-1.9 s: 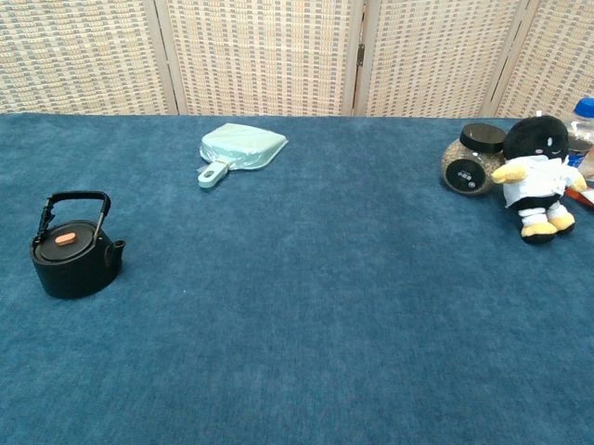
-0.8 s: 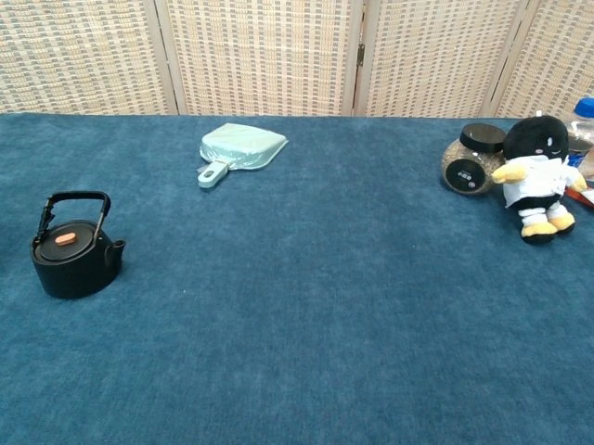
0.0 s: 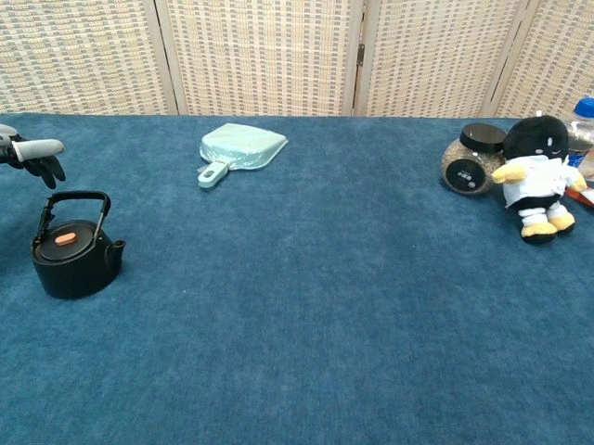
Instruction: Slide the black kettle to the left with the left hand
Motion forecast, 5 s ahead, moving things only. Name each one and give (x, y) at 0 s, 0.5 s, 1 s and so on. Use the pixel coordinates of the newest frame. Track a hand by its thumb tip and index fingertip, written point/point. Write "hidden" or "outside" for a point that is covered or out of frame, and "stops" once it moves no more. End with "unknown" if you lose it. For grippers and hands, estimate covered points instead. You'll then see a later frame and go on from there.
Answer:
black kettle: (76, 253) (76, 253) (76, 253) (75, 252) (73, 255) (72, 258) (71, 260) (71, 260) (71, 260) (66, 251) (63, 248)
five-fingered robot hand: (62, 146)/(53, 187) (86, 163)/(67, 208) (105, 164)/(85, 210) (95, 156)/(73, 208) (88, 152)/(65, 202) (73, 206)/(79, 196) (74, 247)/(104, 191) (88, 253)/(121, 189) (100, 265)/(131, 192) (50, 270)/(89, 197) (35, 260)/(82, 184)

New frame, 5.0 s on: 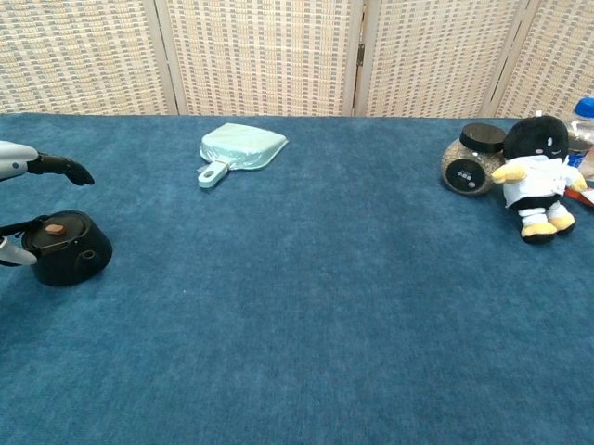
black kettle: (63, 248) (63, 248) (63, 248) (63, 248) (63, 248) (62, 248) (61, 250) (61, 251) (62, 251) (46, 247) (17, 229)
five-fingered robot hand: (35, 260)/(82, 184) (3, 266)/(56, 210) (0, 287)/(18, 236) (0, 299)/(15, 251) (0, 310)/(14, 265) (0, 321)/(15, 278) (0, 328)/(12, 289) (13, 327)/(4, 293) (56, 272)/(15, 265) (66, 197)/(21, 214) (22, 156)/(4, 179)

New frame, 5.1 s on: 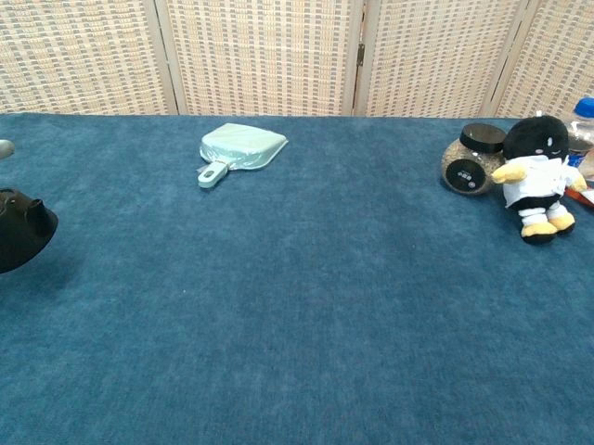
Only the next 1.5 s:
five-fingered robot hand: (13, 147)/(0, 172) (8, 161)/(0, 172) (3, 160)/(0, 174) outside

